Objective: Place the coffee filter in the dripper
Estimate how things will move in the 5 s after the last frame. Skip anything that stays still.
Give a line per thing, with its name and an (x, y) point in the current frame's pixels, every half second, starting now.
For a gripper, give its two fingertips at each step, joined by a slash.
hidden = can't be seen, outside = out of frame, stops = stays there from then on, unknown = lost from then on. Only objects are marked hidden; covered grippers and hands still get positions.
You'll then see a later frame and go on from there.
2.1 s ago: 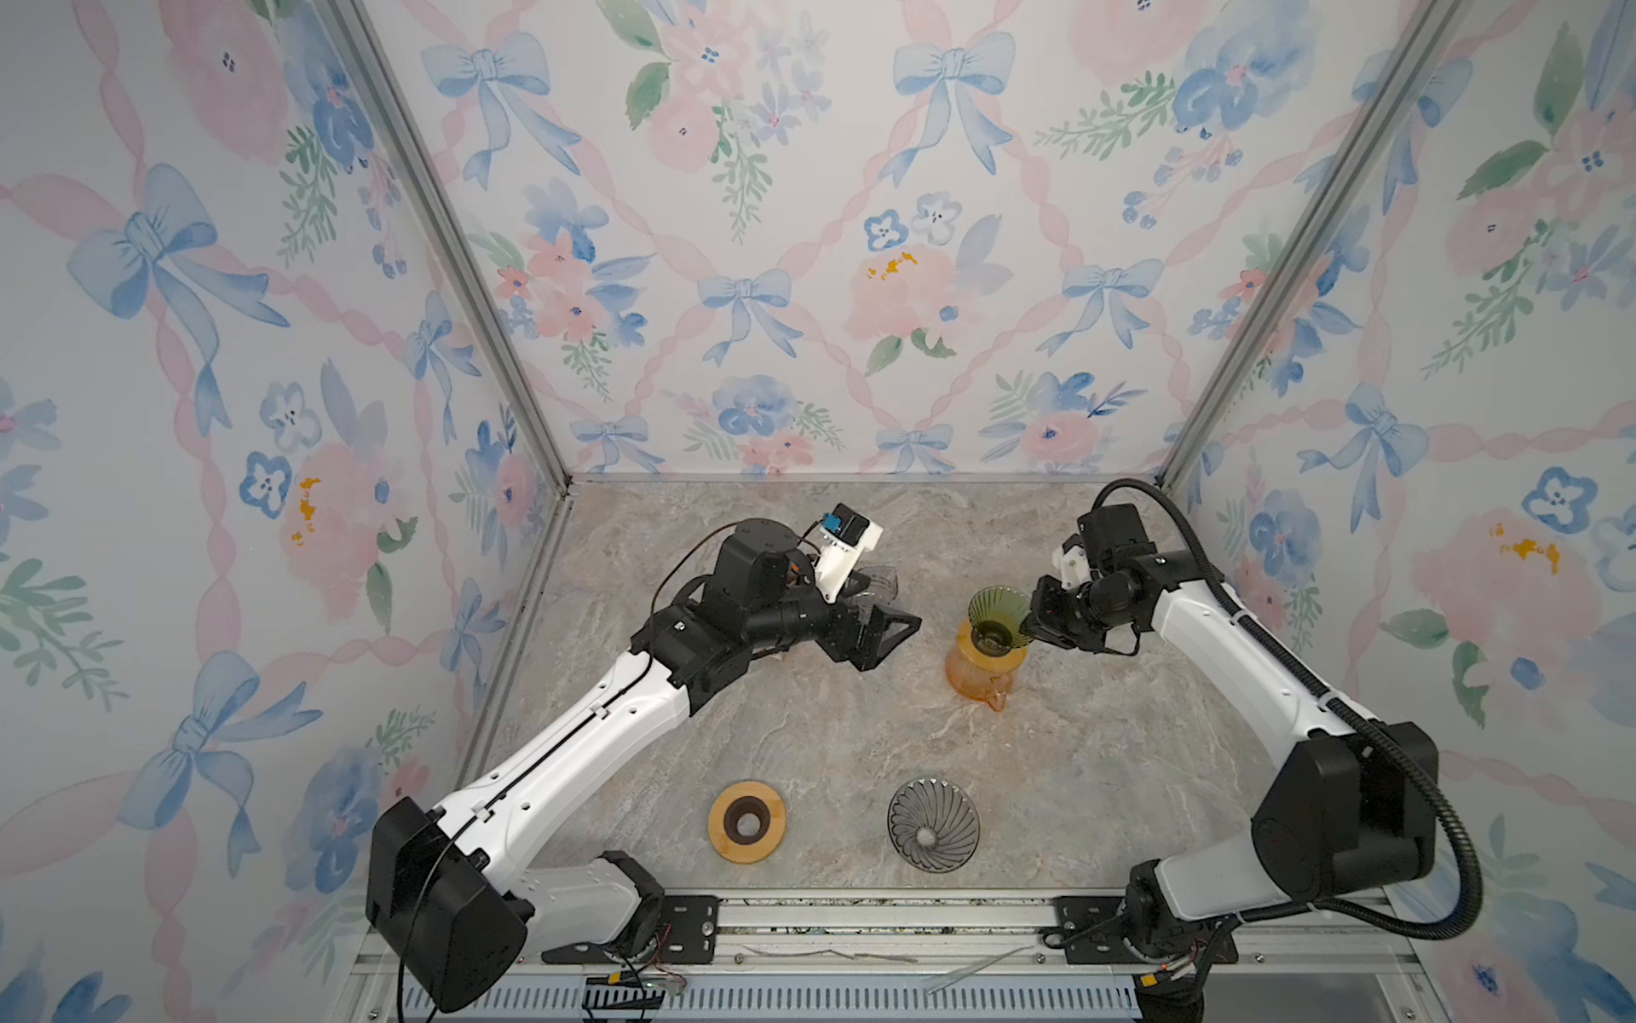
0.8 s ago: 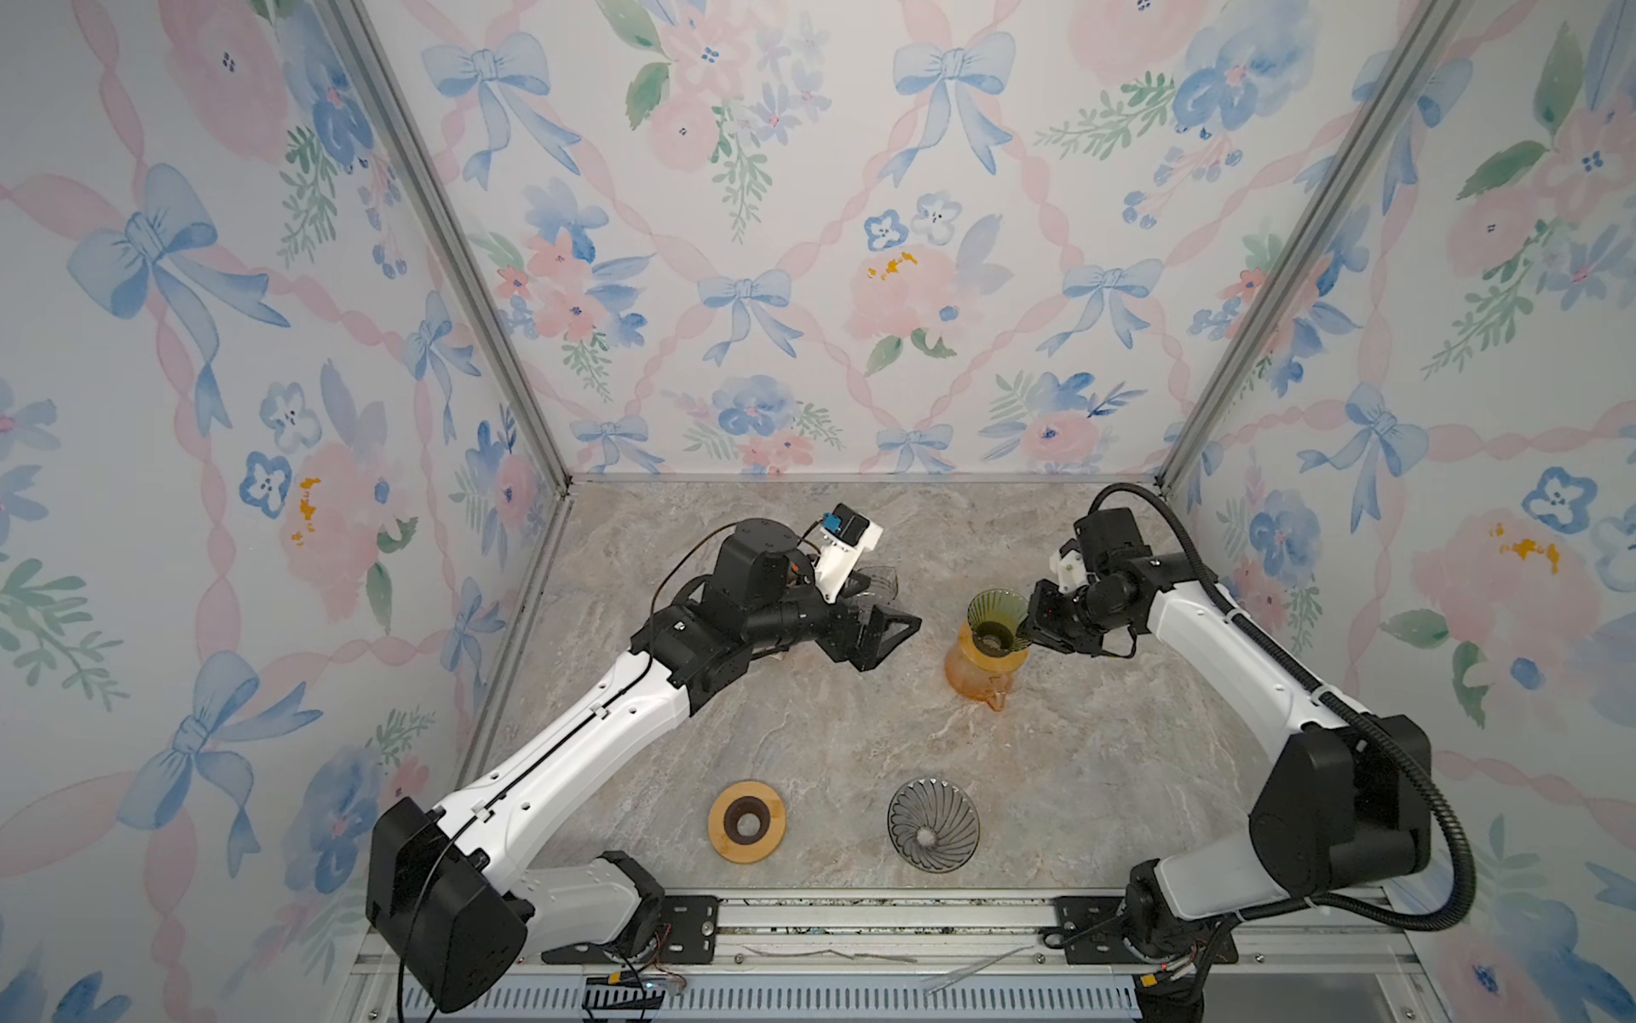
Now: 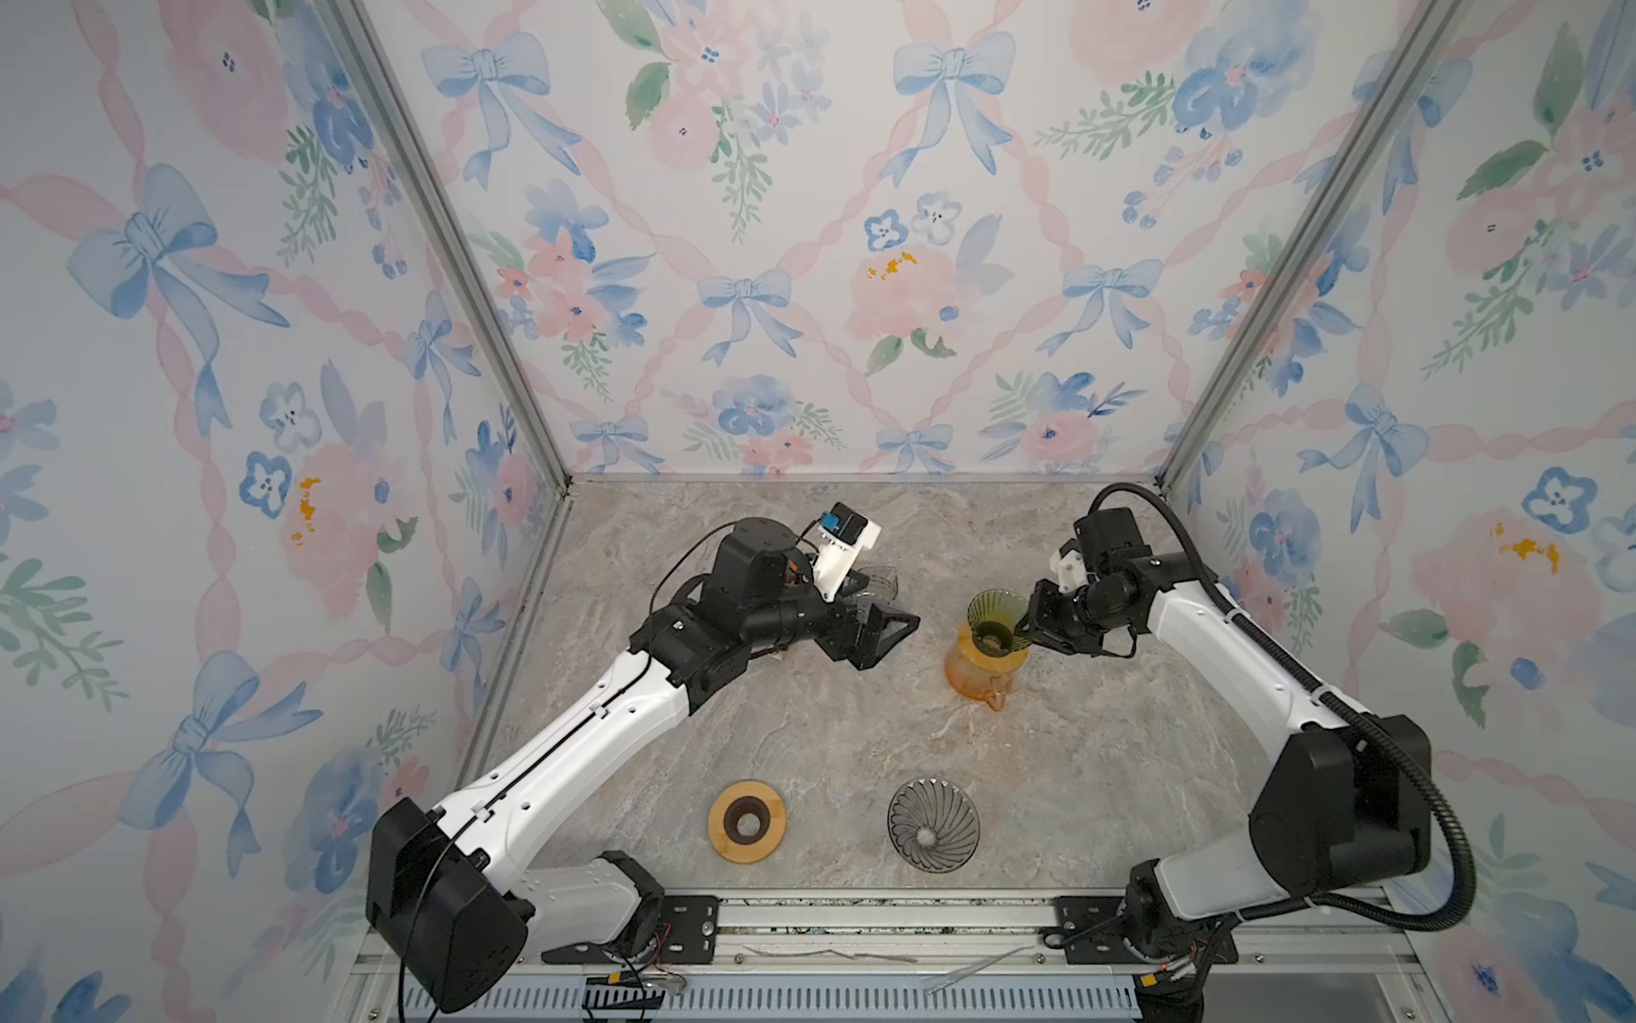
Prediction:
robot's left gripper: (869, 582)/(916, 622) (867, 581)/(915, 621) (867, 581)/(915, 621) (867, 581)/(915, 621) (866, 581)/(914, 620) (866, 581)/(914, 620) (867, 581)/(914, 620) (866, 581)/(914, 620) (865, 580)/(912, 619) (849, 570)/(898, 604) (811, 571)/(867, 595)
robot's right gripper: (1016, 631)/(1028, 637) (1018, 626)/(1027, 630) (1019, 626)/(1026, 630) (1019, 625)/(1026, 628) (1018, 622)/(1025, 625) (1020, 626)/(1026, 629) (1019, 626)/(1024, 629) (1017, 626)/(1024, 630) (1018, 615)/(1038, 626) (1020, 592)/(1075, 616) (1040, 580)/(1095, 593)

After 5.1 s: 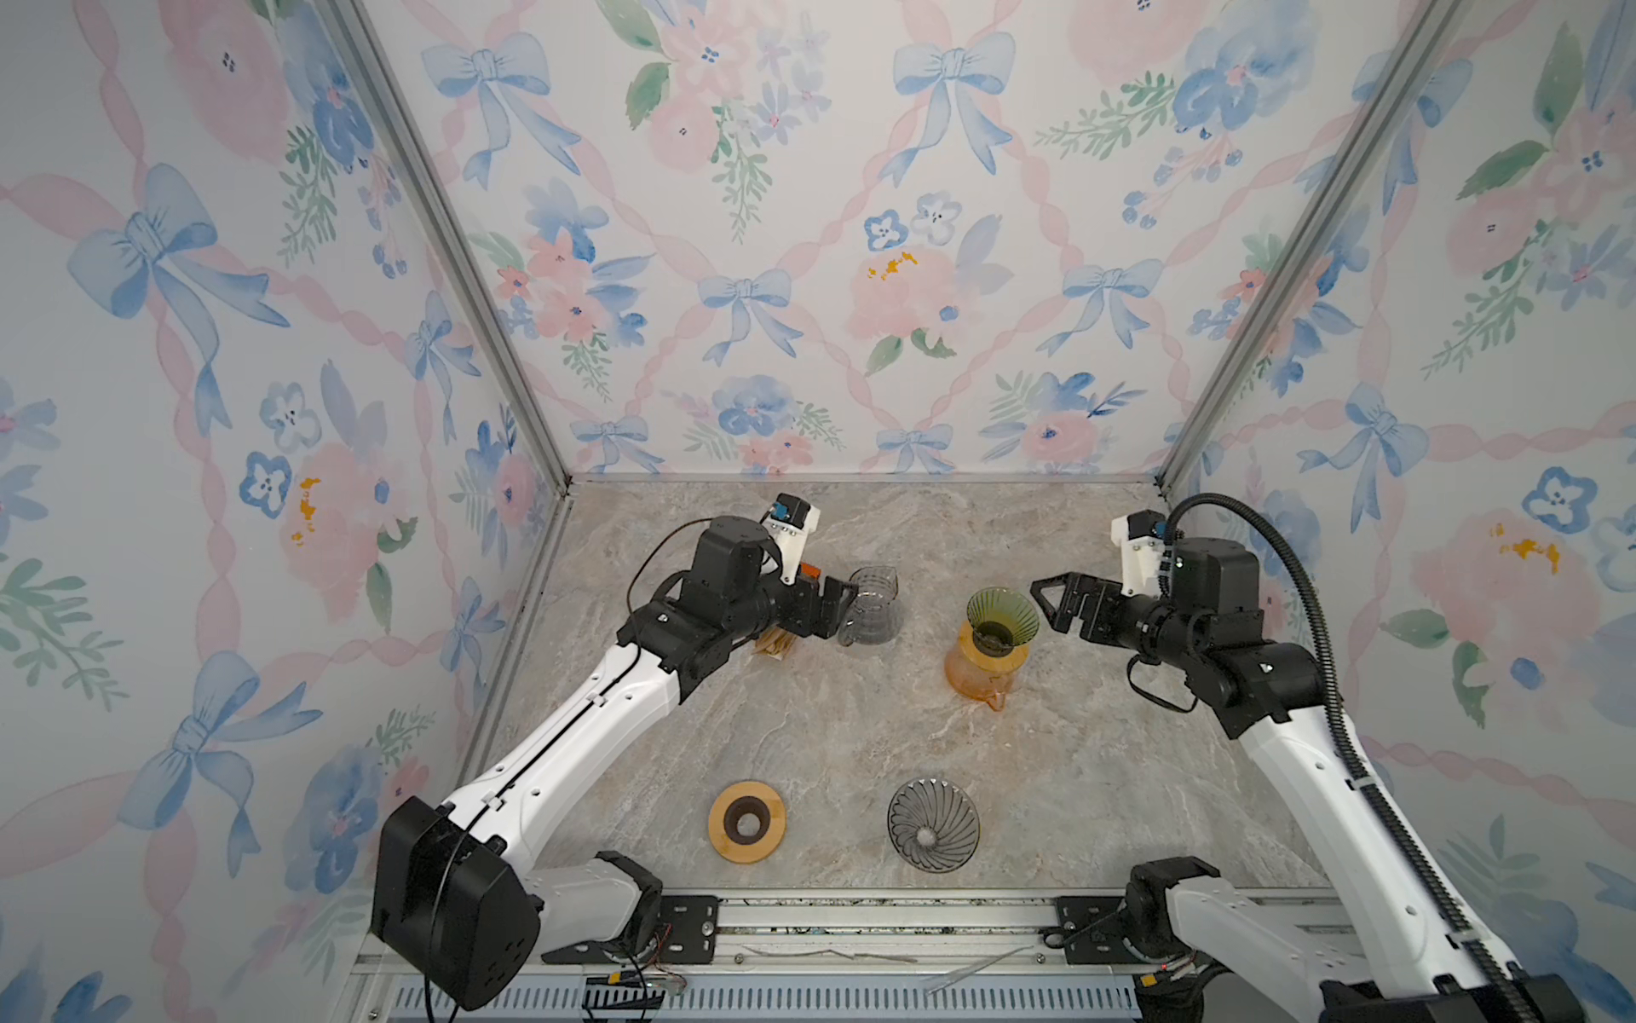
brown paper coffee filter: (785, 619) (785, 619) (785, 619) (785, 619) (785, 619) (785, 619) (785, 617) (801, 603) (873, 577) (944, 576) (958, 581)
robot's left gripper: (802, 570)/(856, 591) (800, 575)/(825, 583) (791, 571)/(810, 578) (793, 578)/(806, 583) (791, 578)/(801, 582) (793, 582)/(796, 583) (792, 573)/(794, 574) (791, 567)/(794, 568) (869, 539)/(872, 540) (936, 544)/(939, 544) (945, 548)/(948, 548)
robot's right gripper: (1033, 587)/(1087, 598) (1006, 607)/(1058, 608) (992, 618)/(1043, 615) (991, 616)/(1042, 613) (990, 616)/(1042, 613) (990, 616)/(1042, 613) (990, 616)/(1042, 613) (984, 618)/(1036, 614) (970, 610)/(1009, 604) (963, 600)/(993, 591) (961, 583)/(984, 578)

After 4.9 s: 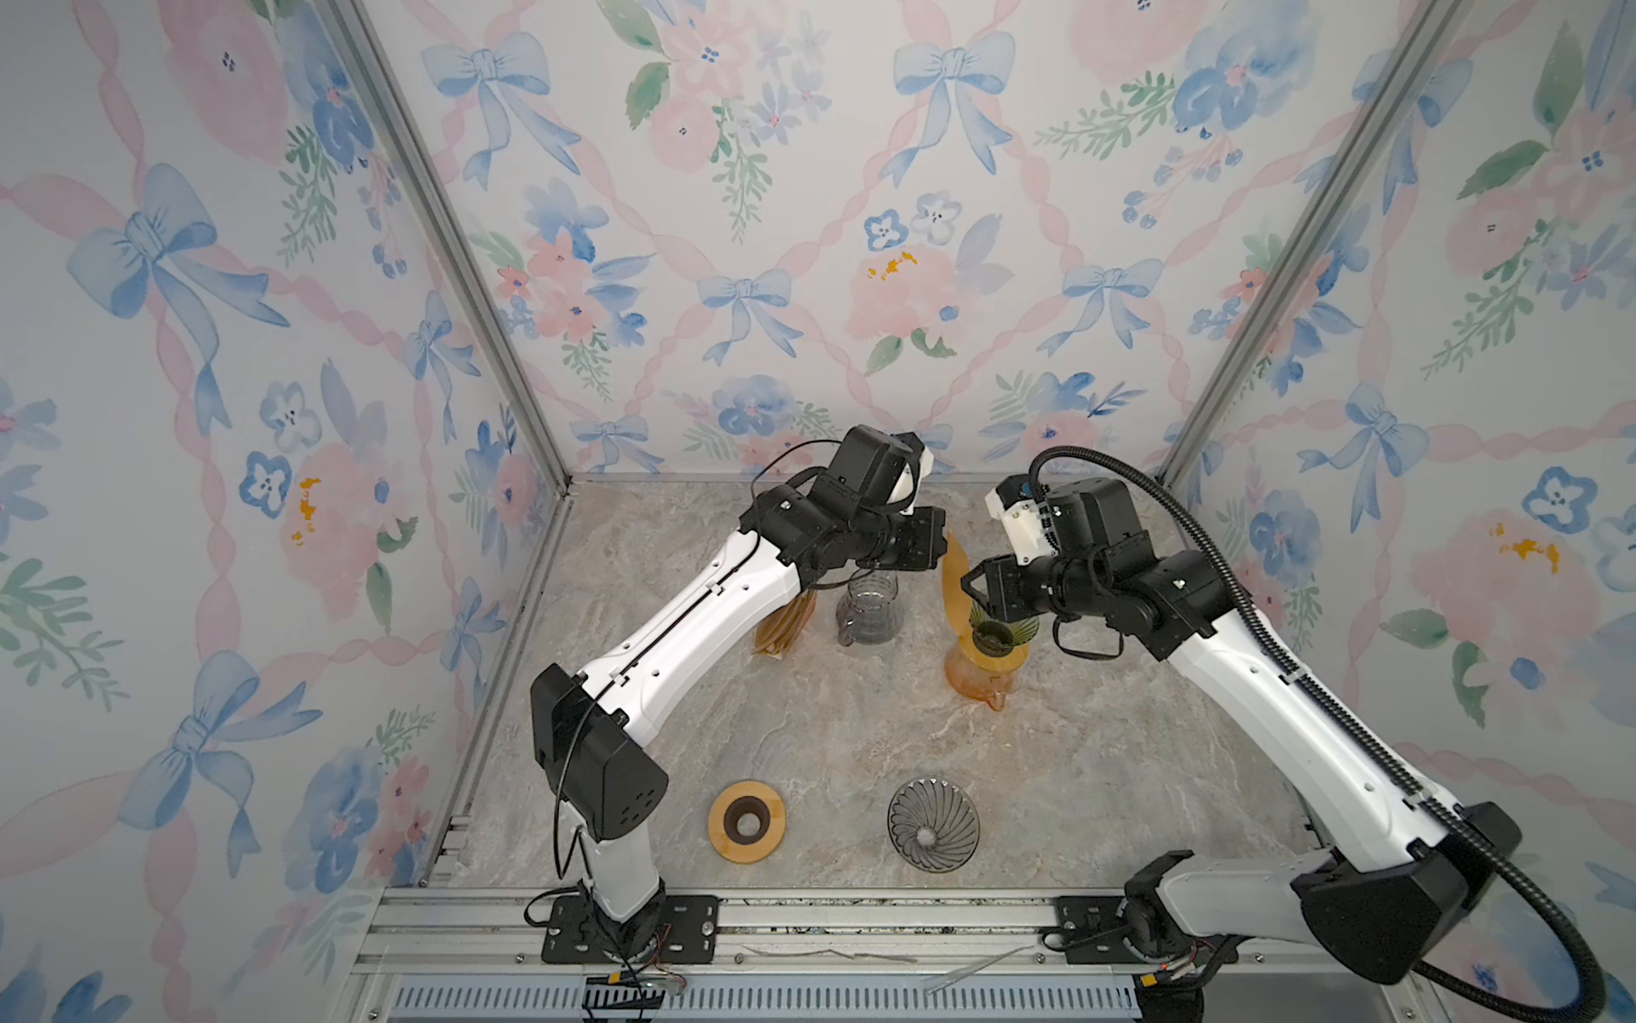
brown paper coffee filter: (956, 581) (966, 583) (981, 583) (1012, 585) (1016, 591) (1002, 598) (994, 600) stops
robot's left gripper: (944, 547)/(947, 547) (951, 552)/(953, 552) (944, 553)/(973, 556) (925, 532)/(984, 554) (910, 564)/(960, 602) stops
robot's right gripper: (962, 584)/(986, 578) (970, 577)/(979, 575) (983, 570)/(984, 569) (1030, 567)/(1032, 567) (1029, 586)/(1031, 586) (1015, 597)/(1023, 598) (1013, 581)/(1027, 582) (977, 582)/(986, 581) (991, 594)/(1000, 593) (990, 607)/(1007, 606) (983, 615)/(1001, 614)

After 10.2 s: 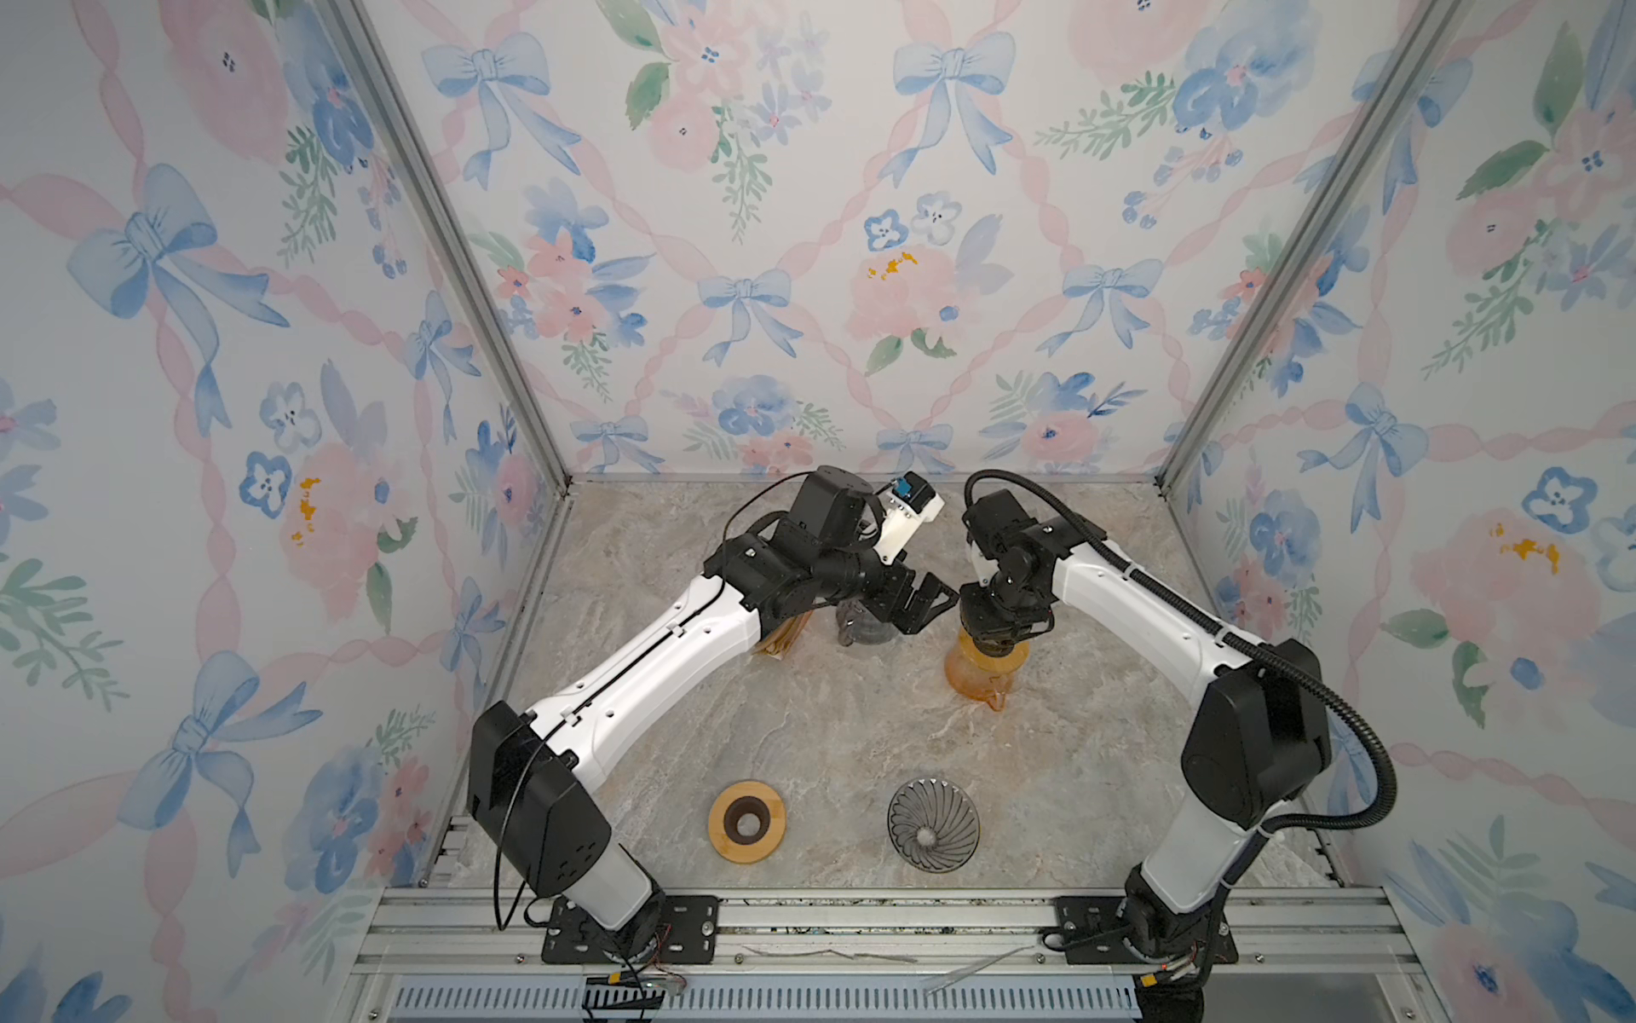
robot's left gripper: (906, 558)/(956, 599) (906, 558)/(956, 599) (906, 558)/(956, 599) (906, 558)/(957, 599) (906, 558)/(957, 599) (906, 559)/(957, 599) (929, 545)/(986, 576) (939, 572)/(993, 600) stops
robot's right gripper: (977, 628)/(990, 625) (980, 630)/(993, 628) (986, 637)/(999, 636) (987, 631)/(1001, 630) (994, 615)/(1010, 614) (1010, 603)/(1028, 603) (1028, 609)/(1079, 614) (1023, 616)/(1085, 625) (1019, 619)/(1080, 629) (1022, 629)/(1083, 641) (1014, 626)/(1072, 641)

